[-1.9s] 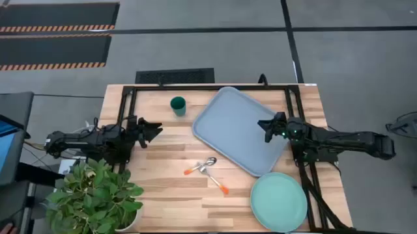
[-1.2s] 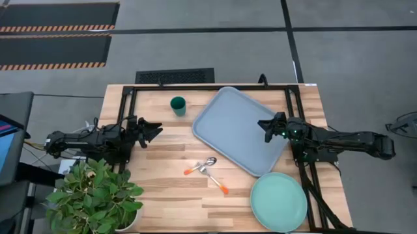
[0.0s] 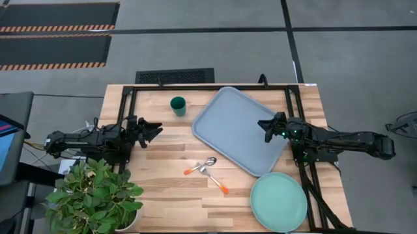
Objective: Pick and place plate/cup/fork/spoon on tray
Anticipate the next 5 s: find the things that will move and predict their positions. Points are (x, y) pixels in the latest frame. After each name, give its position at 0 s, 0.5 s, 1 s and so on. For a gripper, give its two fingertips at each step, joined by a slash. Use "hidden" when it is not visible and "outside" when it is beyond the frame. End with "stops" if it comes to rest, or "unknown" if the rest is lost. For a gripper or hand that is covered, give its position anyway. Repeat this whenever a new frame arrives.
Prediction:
dark green cup: (179, 106) (179, 106) (179, 106) (179, 106) (179, 106) (179, 106) (179, 106) (179, 106) (179, 105) (180, 105) (186, 102)
robot's left gripper: (162, 124)/(163, 129) (162, 124)/(163, 129) (159, 118)/(160, 119) (158, 117)/(158, 117) (157, 115)/(156, 114) (152, 102)/(151, 101) (165, 105)/(174, 105) (170, 97)/(179, 98) (170, 100)/(178, 101) (173, 99)/(173, 99) (178, 100)/(178, 100)
robot's right gripper: (257, 122)/(259, 121) (257, 123)/(259, 121) (256, 125)/(257, 125) (256, 124)/(257, 124) (254, 123)/(254, 122) (264, 115)/(264, 113) (273, 128)/(276, 123) stops

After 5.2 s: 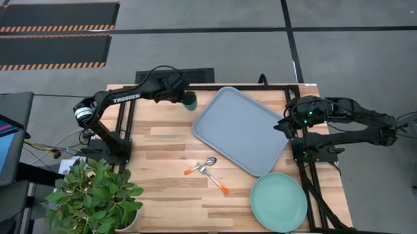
dark green cup: (190, 101) (210, 95) (227, 91) (230, 94) stops
robot's left gripper: (183, 96)/(183, 96) (204, 89)/(204, 89) (222, 86)/(222, 86) (223, 89)/(223, 89) (224, 88)/(224, 88) (224, 84)/(229, 86) (227, 80)/(234, 83) (226, 103)/(226, 104) (227, 98)/(227, 98) (226, 93)/(226, 93) (222, 126)/(222, 126)

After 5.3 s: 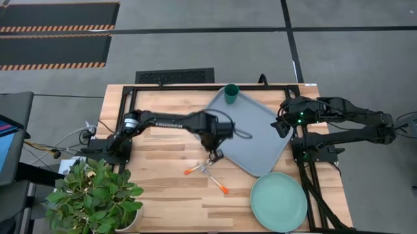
orange-handled fork: (213, 179) (213, 179) (213, 179) (213, 179) (213, 179) (212, 179) (211, 179) (220, 172) (233, 152) (241, 123) (243, 117)
robot's left gripper: (212, 147)/(212, 147) (203, 159)/(207, 163) (198, 168)/(207, 172) (202, 177)/(210, 177) (205, 176)/(212, 174) (207, 171)/(209, 171) (209, 172)/(209, 172) (223, 164)/(223, 164) (236, 142)/(236, 142) (246, 116)/(246, 116) (248, 113)/(248, 113)
robot's right gripper: (270, 125)/(275, 119) (270, 125)/(275, 120) (265, 127)/(271, 122) (258, 138)/(262, 131) (259, 142)/(262, 134) (259, 143)/(262, 135) (257, 142)/(260, 134) (248, 148)/(248, 140) (253, 150)/(249, 142) (254, 150)/(249, 140) (249, 140)/(247, 130)

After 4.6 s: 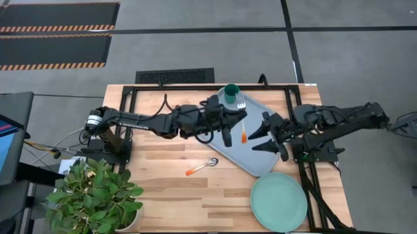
orange-handled fork: (242, 118) (244, 117) (244, 116) (244, 110) (270, 98) (261, 113) (240, 119) (236, 122) (235, 122) stops
robot's left gripper: (247, 114)/(247, 114) (248, 112)/(248, 112) (248, 112)/(248, 112) (246, 114)/(248, 117) (241, 112)/(247, 116) (236, 99)/(241, 96) (217, 116)/(225, 111) (209, 129)/(218, 124) (215, 125)/(223, 119) (218, 126)/(221, 123) (219, 124)/(220, 124)
robot's right gripper: (253, 147)/(249, 137) (247, 140)/(245, 129) (243, 138)/(242, 136) (244, 132)/(244, 132) (277, 109)/(277, 108) (267, 111)/(267, 111) (260, 114)/(260, 114) (256, 113)/(256, 112) stops

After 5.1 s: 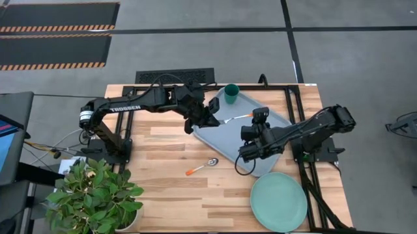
orange-handled fork: (235, 118) (235, 118) (234, 118) (234, 118) (234, 119) (235, 120) (236, 112) (227, 109) (224, 111) (227, 120) (231, 130)
robot's left gripper: (219, 124)/(219, 123) (217, 122)/(221, 119) (218, 120)/(222, 116) (219, 121)/(220, 120) (220, 122)/(220, 122) (221, 121)/(221, 121) (219, 111)/(219, 111) (208, 100)/(208, 100) (206, 110)/(206, 110) (224, 115)/(224, 115) (225, 123)/(225, 123)
robot's right gripper: (253, 111)/(253, 111) (253, 111)/(253, 110) (252, 111)/(252, 111) (252, 110)/(252, 110) (252, 110)/(252, 110) (252, 112)/(252, 109) (251, 115)/(252, 107) (252, 124)/(253, 115) (257, 151)/(260, 142) (264, 162)/(268, 152) (264, 163)/(269, 154)

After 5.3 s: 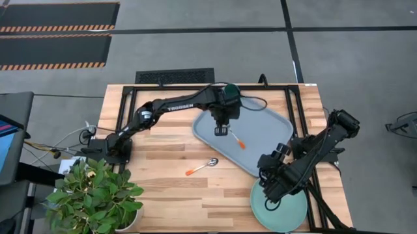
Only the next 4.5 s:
orange-handled fork: (233, 135) (235, 138) (237, 140) (239, 143) (241, 144) (241, 144) (241, 144) (241, 144) (242, 146) (244, 147)
robot's left gripper: (226, 123)/(226, 123) (233, 125)/(233, 125) (234, 129)/(234, 129) (233, 127)/(233, 127) (235, 125)/(233, 132) (210, 103)/(214, 111) (199, 99)/(205, 107) (200, 102)/(206, 111) stops
robot's right gripper: (264, 163)/(268, 154) (261, 166)/(266, 156) (260, 167)/(265, 157) (259, 167)/(263, 157) (257, 152)/(263, 143) (239, 146)/(237, 136) (236, 136)/(231, 129) (229, 130)/(224, 123) (230, 135)/(226, 129) (229, 132)/(227, 130)

